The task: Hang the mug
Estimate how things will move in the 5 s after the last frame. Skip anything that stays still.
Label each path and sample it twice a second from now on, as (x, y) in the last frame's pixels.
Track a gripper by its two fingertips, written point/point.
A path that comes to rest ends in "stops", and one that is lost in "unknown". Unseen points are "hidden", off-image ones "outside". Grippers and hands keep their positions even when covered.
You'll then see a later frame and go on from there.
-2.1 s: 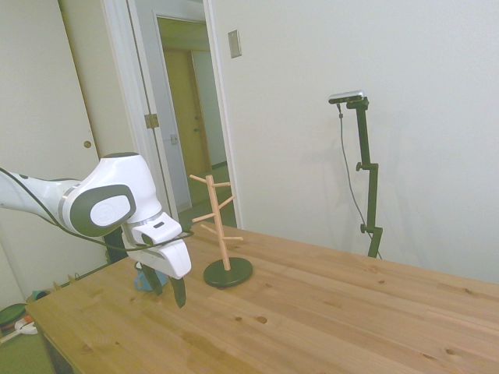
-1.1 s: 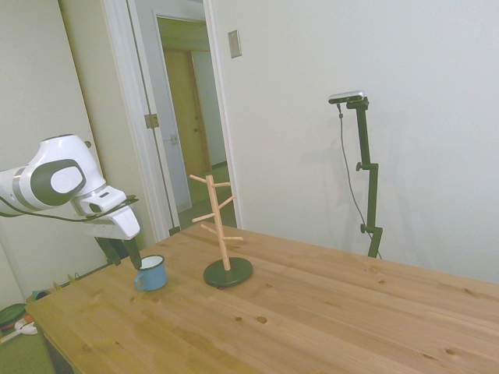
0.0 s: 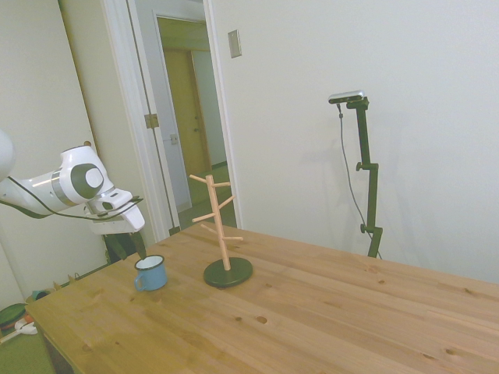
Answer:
blue mug: (150, 273) (150, 273) (150, 273) (150, 273) (150, 273) (150, 273) (150, 273) (152, 271) (150, 260) (148, 227) (154, 200)
gripper: (144, 256)/(126, 256) (146, 260)/(128, 260) (146, 261)/(128, 262) (149, 263)/(132, 263) (151, 263)/(134, 263) (149, 264)/(137, 264) (148, 264)/(142, 264) (146, 265)/(145, 265) (144, 253)/(143, 253) (138, 217)/(137, 217) (145, 192)/(144, 192)

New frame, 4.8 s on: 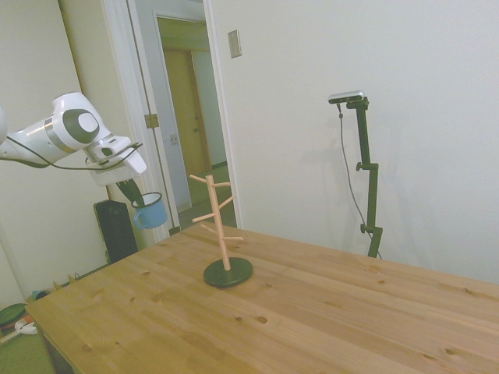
blue mug: (149, 211) (161, 182) (176, 175) (177, 173) (178, 171) (190, 170) (192, 168) (195, 166) (204, 163) (208, 167) (207, 176)
gripper: (142, 205)/(142, 205) (154, 176)/(153, 176) (170, 167)/(169, 167) (170, 165)/(170, 165) (171, 163)/(170, 163) (180, 162)/(180, 162) (182, 160)/(181, 160) (185, 157)/(185, 157) (194, 155)/(193, 155) (199, 157)/(198, 157) (198, 160)/(198, 160)

